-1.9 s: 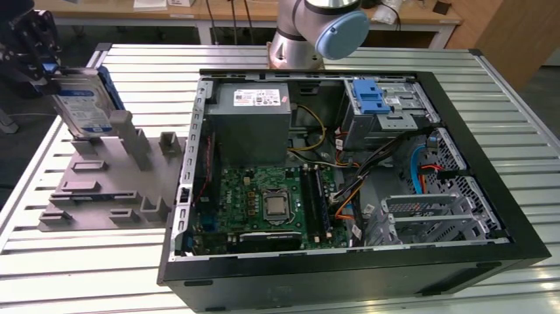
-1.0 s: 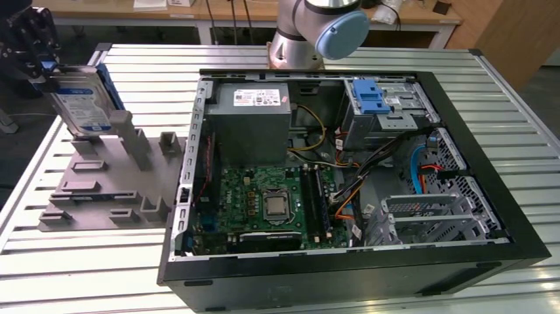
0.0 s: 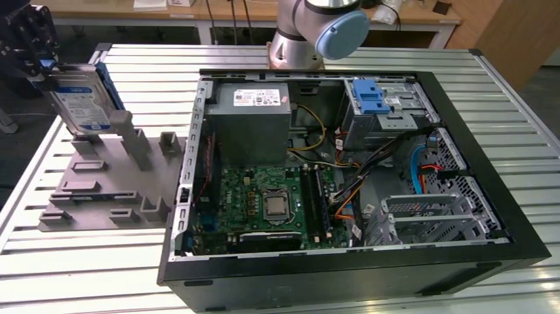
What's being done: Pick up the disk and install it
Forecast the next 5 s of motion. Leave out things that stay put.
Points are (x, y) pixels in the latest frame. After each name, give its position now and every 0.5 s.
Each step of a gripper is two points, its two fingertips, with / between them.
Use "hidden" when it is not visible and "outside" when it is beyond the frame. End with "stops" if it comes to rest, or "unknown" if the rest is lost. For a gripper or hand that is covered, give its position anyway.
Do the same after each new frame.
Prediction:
hard disk in blue caddy: (87, 99) (86, 98) (86, 97) (85, 96) (84, 95) (83, 94) (83, 93) (82, 91) stops
black robot gripper: (50, 89)/(53, 81) (49, 88)/(53, 80) (49, 87)/(52, 79) (48, 85)/(51, 77) (47, 84)/(50, 76) (46, 83)/(49, 75) (44, 81)/(48, 73) (43, 80)/(47, 72) stops

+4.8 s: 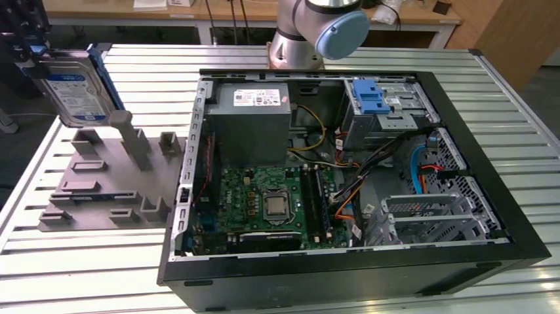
black robot gripper: (41, 77)/(45, 69) (41, 76)/(44, 68) (40, 74)/(43, 67) (39, 73)/(42, 65) (38, 73)/(41, 65) (37, 71)/(41, 64) (37, 70)/(40, 63) (36, 70)/(39, 62) stops

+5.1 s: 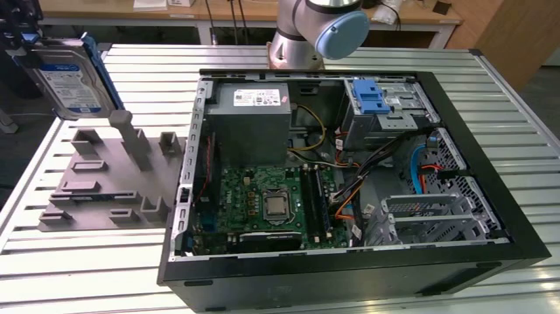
hard disk in blue caddy: (74, 78) (73, 78) (73, 77) (73, 77) (73, 76) (72, 74) (71, 73) (71, 72) (70, 70) (68, 68) (67, 65)
black robot gripper: (33, 66)/(37, 58) (33, 65)/(36, 58) (33, 64)/(36, 57) (32, 64)/(36, 56) (31, 63)/(35, 55) (31, 61)/(34, 54) (30, 60)/(34, 52) (29, 59)/(33, 51) (28, 57)/(31, 49) (27, 55)/(30, 47) (24, 51)/(28, 44)

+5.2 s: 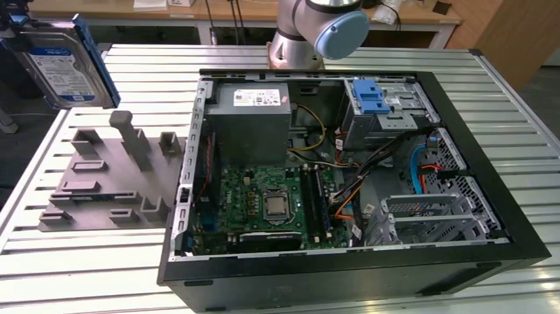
hard disk in blue caddy: (66, 64) (63, 59) (61, 56) (59, 53) (58, 51) (56, 48) (55, 46) (54, 44) (52, 41) (50, 38) (47, 34)
black robot gripper: (23, 50)/(27, 42) (19, 45)/(23, 37) (16, 41)/(21, 33) (14, 38)/(19, 30) (12, 35)/(17, 27) (10, 33)/(15, 25) (9, 31)/(13, 23) (7, 28)/(12, 21) (5, 25)/(9, 17) (3, 22)/(7, 14) outside

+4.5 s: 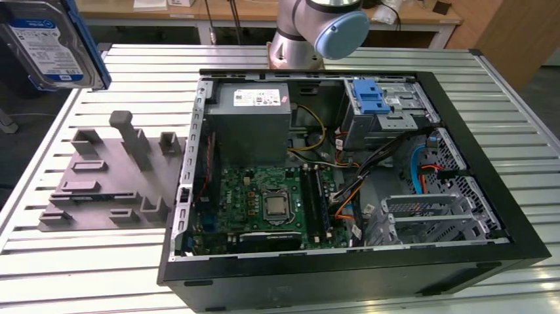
hard disk in blue caddy: (50, 38) (47, 34) (45, 30) (42, 25) (40, 21) (38, 17) stops

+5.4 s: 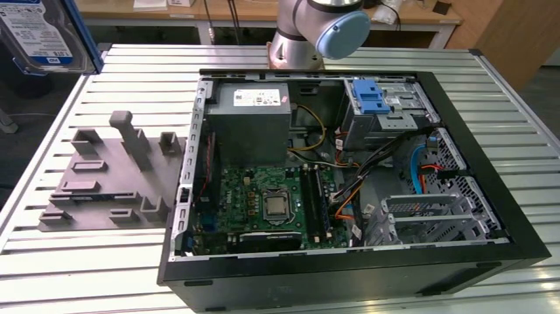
hard disk in blue caddy: (37, 17) (38, 17) (40, 17) (42, 17) (45, 17) (47, 17) (49, 17) (50, 17) (52, 17) (55, 17) (58, 17)

